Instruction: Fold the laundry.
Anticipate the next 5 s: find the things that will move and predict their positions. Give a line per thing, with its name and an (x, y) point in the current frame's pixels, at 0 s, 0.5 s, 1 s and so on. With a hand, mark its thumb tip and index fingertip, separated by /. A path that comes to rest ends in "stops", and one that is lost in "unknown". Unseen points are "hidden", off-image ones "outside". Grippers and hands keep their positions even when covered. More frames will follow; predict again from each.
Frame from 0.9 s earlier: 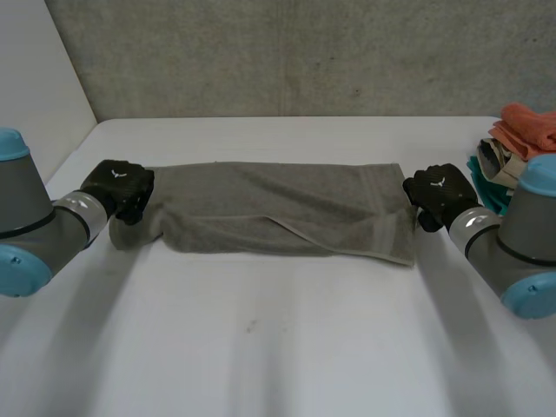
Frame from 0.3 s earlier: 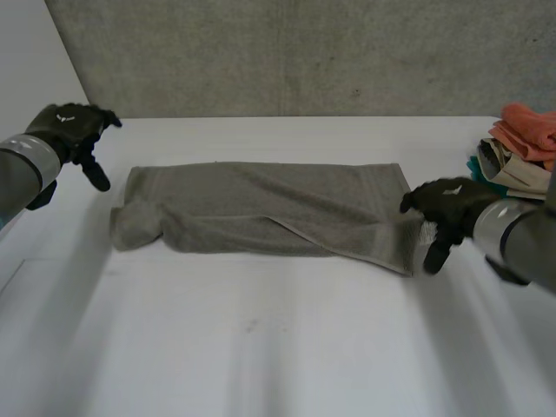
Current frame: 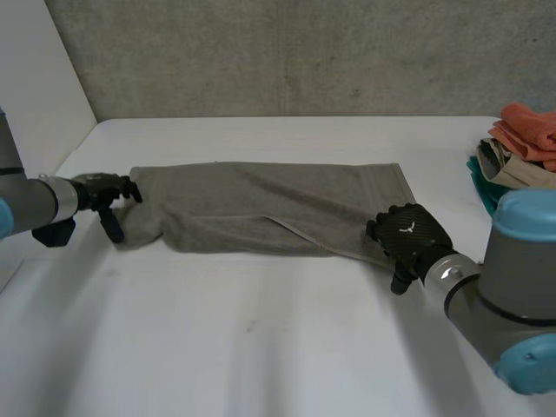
gray towel: (267, 210) (260, 208) (285, 247) (278, 154) (287, 180) (289, 202) (288, 204) (288, 206) (287, 202) (284, 190) (280, 178)
left gloved robot hand: (119, 241)/(140, 201) (122, 235)/(131, 218) (104, 246)/(117, 231) (96, 146)/(108, 134) (121, 216)/(143, 181) (127, 237)/(146, 196) (121, 234)/(136, 201) (116, 242)/(127, 220) (112, 237)/(121, 222) (110, 214)/(119, 198) (108, 190)/(118, 175)
right gloved robot hand: (397, 291)/(370, 235) (412, 243)/(398, 216) (446, 293)/(426, 274) (432, 197)/(423, 175) (430, 226)/(418, 195) (432, 279)/(407, 238) (438, 283)/(414, 247) (448, 264)/(432, 241) (453, 244)/(442, 230) (451, 224)/(440, 211) (448, 204)/(438, 192)

